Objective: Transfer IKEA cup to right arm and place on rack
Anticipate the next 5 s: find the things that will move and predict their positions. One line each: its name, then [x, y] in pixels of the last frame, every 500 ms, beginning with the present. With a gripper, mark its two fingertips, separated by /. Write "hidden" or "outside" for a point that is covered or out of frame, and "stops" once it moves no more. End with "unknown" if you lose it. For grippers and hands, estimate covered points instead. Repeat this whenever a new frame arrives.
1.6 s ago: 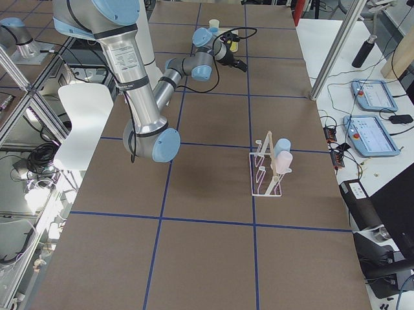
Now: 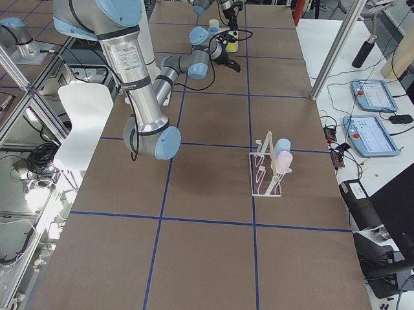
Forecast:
yellow cup: [232, 43] [232, 43] [232, 43] [232, 43] [233, 37] [234, 29] [234, 25] [229, 30] [225, 35] [223, 40] [221, 44]
robot's left gripper: [238, 31]/[236, 37] [236, 35]/[235, 38] [235, 38]/[234, 40] [233, 39]/[233, 39] [234, 37]/[234, 38] [238, 27]/[238, 27] [237, 19]/[237, 19] [230, 24]/[230, 24] [225, 33]/[225, 33] [221, 39]/[221, 39] [219, 44]/[219, 44]
robot's right gripper: [227, 65]/[239, 71] [227, 65]/[239, 71] [227, 66]/[239, 72] [227, 66]/[238, 72] [226, 66]/[238, 71] [224, 60]/[236, 66] [221, 59]/[233, 64] [217, 58]/[231, 61] [214, 56]/[228, 57] stops

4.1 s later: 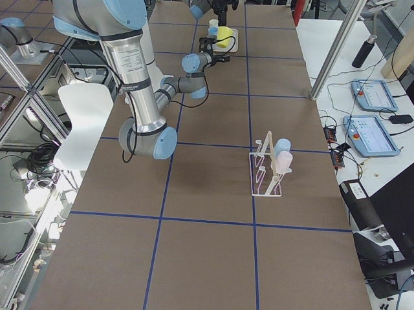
yellow cup: [224, 37] [222, 41] [220, 45] [221, 46] [222, 47] [224, 48] [230, 52] [245, 62] [260, 73] [272, 92] [282, 115]
robot's left gripper: [224, 35]/[224, 35] [220, 41]/[220, 40] [219, 45]/[219, 45] [220, 46]/[220, 46] [220, 47]/[220, 47] [221, 47]/[222, 44] [227, 42]/[228, 38] [238, 32]/[236, 33] [244, 13]/[239, 17] [243, 7]/[238, 12] [243, 7]/[237, 11]
robot's right gripper: [214, 56]/[228, 57] [214, 54]/[228, 55] [214, 54]/[228, 55] [215, 54]/[228, 55] [216, 54]/[227, 55] [218, 55]/[228, 56] [223, 58]/[233, 59] [234, 65]/[244, 65] [252, 79]/[264, 74] [268, 99]/[281, 90] [284, 122]/[297, 111]

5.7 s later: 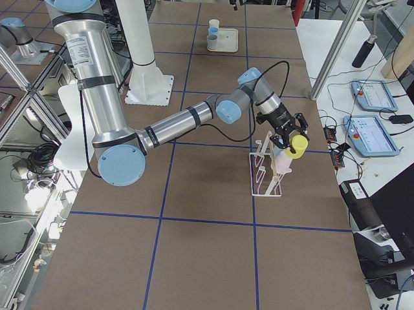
yellow cup: [296, 146] [297, 157] [296, 165] [294, 167] [292, 169] [290, 172] [288, 174] stops
robot's right gripper: [295, 153]/[307, 142] [295, 164]/[306, 153] [296, 172]/[306, 161] [293, 174]/[304, 163] [291, 175]/[302, 165] [290, 176]/[301, 166] [290, 176]/[300, 165] [289, 175]/[302, 162] [291, 163]/[304, 147] [286, 137]/[301, 120] [265, 121]/[283, 113]

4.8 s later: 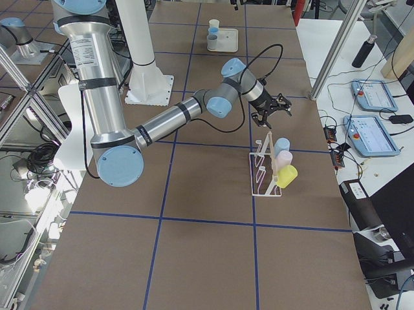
white cup: [214, 26] [214, 26] [214, 26] [214, 26] [214, 26] [214, 26] [217, 22] [225, 11] hidden hidden hidden
robot's left gripper: [244, 7]/[238, 12] [240, 6]/[235, 11] [231, 6]/[226, 11] [226, 11]/[222, 16] [222, 17]/[218, 22] [220, 22]/[216, 25] [219, 23]/[219, 23] [228, 10]/[228, 10] outside outside [235, 3]/[235, 3]
robot's right gripper: [272, 128]/[290, 116] [244, 100]/[261, 102] [227, 83]/[240, 91] [225, 83]/[238, 91] [225, 84]/[238, 92] [226, 84]/[238, 92] [226, 84]/[239, 92] [225, 81]/[238, 88] [221, 73]/[235, 80] [215, 67]/[230, 73] [211, 60]/[226, 66]

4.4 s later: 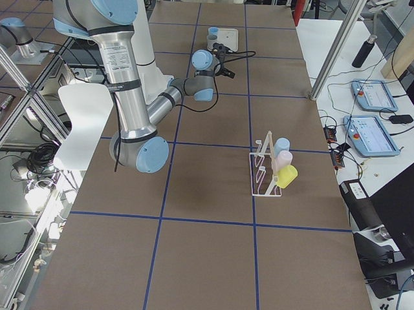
white cup: hidden hidden [228, 19] [224, 28] [220, 36] [219, 41] [218, 45] [218, 45] [218, 45] [224, 50] [238, 62]
robot's left gripper: outside [235, 0]/[235, 0] [229, 20]/[229, 20] [224, 28]/[224, 28] [219, 36]/[219, 36] [218, 42]/[218, 42] [217, 45]/[217, 45] [217, 45]/[217, 45] [217, 45]/[217, 43] [225, 40]/[226, 34] [237, 28]/[236, 26]
robot's right gripper: [216, 68]/[231, 75] [211, 61]/[226, 66] [210, 58]/[225, 62] [210, 54]/[224, 57] [208, 53]/[223, 56] [208, 52]/[223, 55] [208, 51]/[223, 54] [210, 51]/[222, 54] [211, 51]/[221, 54] [217, 54]/[228, 56] [233, 65]/[244, 65]

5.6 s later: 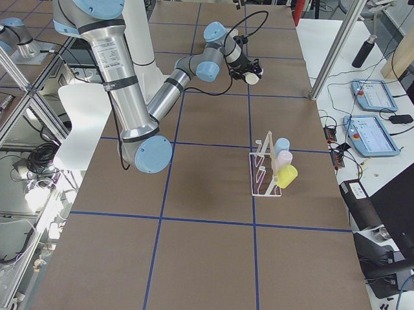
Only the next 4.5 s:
white cup: [253, 76] [259, 110] [262, 135] [262, 146] [261, 150] [259, 153] [259, 154] [258, 156] [257, 158] [258, 159]
robot's right gripper: [248, 82]/[260, 78] [255, 117]/[268, 108] [261, 144]/[274, 134] [259, 151]/[271, 142] [258, 156]/[269, 147] [257, 158]/[268, 149] [257, 159]/[268, 150] [258, 159]/[269, 150] [258, 158]/[270, 147] [259, 148]/[273, 135]

